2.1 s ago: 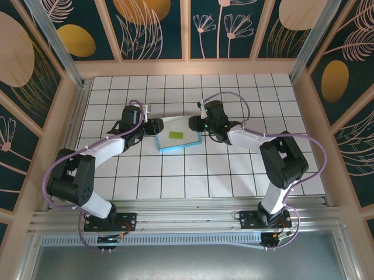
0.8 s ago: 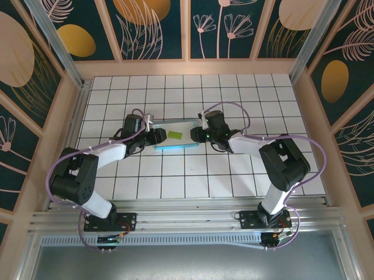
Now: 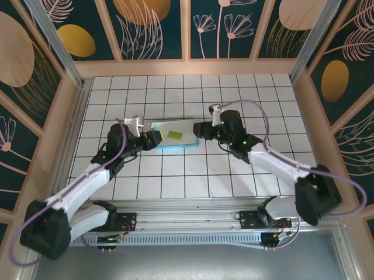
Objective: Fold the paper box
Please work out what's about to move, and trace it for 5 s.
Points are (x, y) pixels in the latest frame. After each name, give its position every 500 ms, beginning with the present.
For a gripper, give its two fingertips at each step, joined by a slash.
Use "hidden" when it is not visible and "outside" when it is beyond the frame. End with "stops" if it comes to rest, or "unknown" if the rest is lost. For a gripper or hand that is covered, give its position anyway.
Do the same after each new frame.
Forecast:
robot's left gripper: (155, 134)/(162, 133) (141, 103)/(148, 99) (149, 129)/(155, 125) (152, 133)/(156, 130) (151, 139)/(154, 137) (153, 138)/(157, 136) (155, 142)/(160, 139) (156, 142)/(161, 140) (158, 142)/(161, 140) (150, 136)/(159, 132) (157, 142)/(161, 140)
robot's right gripper: (194, 126)/(203, 124) (198, 95)/(206, 98) (193, 115)/(200, 118) (192, 126)/(196, 127) (193, 133)/(197, 135) (193, 124)/(199, 126) (193, 129)/(198, 131) (192, 133)/(197, 134) (191, 132)/(196, 133) (195, 127)/(203, 128) (197, 135)/(202, 136)

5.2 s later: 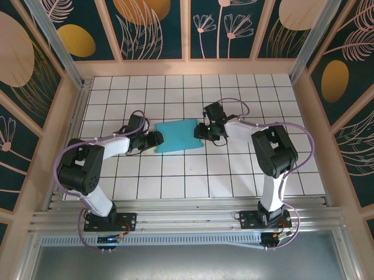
blue paper box: (178, 136) (181, 135) (183, 134) (186, 132) (186, 135) (187, 133) (188, 129) (185, 125) (181, 122) (180, 121) (179, 120)
robot's left gripper: (153, 143)/(161, 140) (153, 137)/(161, 134) (156, 136)/(165, 132) (154, 131)/(166, 124) (164, 138)/(172, 129) (161, 138)/(171, 129) (173, 135)/(176, 131) (171, 129)/(173, 126) (167, 126)/(169, 123) (166, 126)/(167, 121) (164, 125)/(167, 116)
robot's right gripper: (196, 135)/(203, 136) (195, 132)/(200, 133) (197, 131)/(200, 132) (205, 131)/(207, 132) (205, 131)/(207, 132) (208, 129)/(210, 131) (209, 129)/(210, 130) (209, 117)/(218, 120) (188, 146)/(196, 127) (187, 131)/(191, 121) (189, 126)/(191, 121)

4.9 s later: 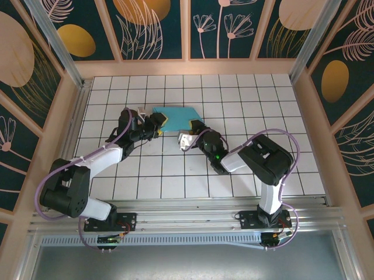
blue paper box: (178, 120) (181, 123) (184, 137) (185, 145) stops
robot's left gripper: (165, 125)/(167, 118) (147, 110)/(156, 97) (113, 113)/(134, 107) (120, 121)/(140, 116) (125, 122)/(145, 119) (141, 127)/(157, 128) (150, 133)/(160, 133) (154, 138)/(162, 137) (157, 137)/(163, 137) stops
robot's right gripper: (188, 127)/(191, 121) (195, 129)/(197, 124) (193, 139)/(193, 133) (194, 150)/(194, 140) (189, 144)/(190, 130) (198, 116)/(206, 110) (211, 128)/(218, 127) (209, 133)/(213, 133) (207, 134)/(210, 134) stops

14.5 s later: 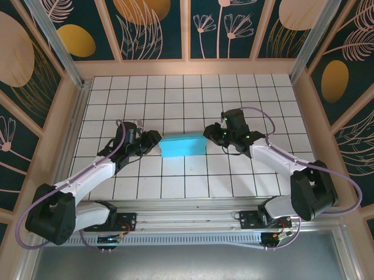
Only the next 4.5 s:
blue paper box: (183, 145) (182, 156) (182, 166) (181, 157) (180, 144) (177, 127) (174, 108) (172, 96) stops
robot's left gripper: (158, 140)/(161, 136) (158, 142)/(159, 141) (153, 165)/(159, 160) (152, 170)/(163, 164) (157, 159)/(162, 156) (158, 115)/(162, 112) (153, 101)/(161, 95) (138, 92)/(154, 84) (102, 133)/(123, 127) (97, 135)/(117, 131)
robot's right gripper: (204, 134)/(207, 135) (205, 137)/(207, 138) (209, 164)/(213, 165) (203, 168)/(209, 171) (198, 156)/(200, 158) (195, 108)/(197, 110) (187, 90)/(191, 94) (204, 78)/(214, 83) (254, 124)/(274, 130) (255, 129)/(274, 133)

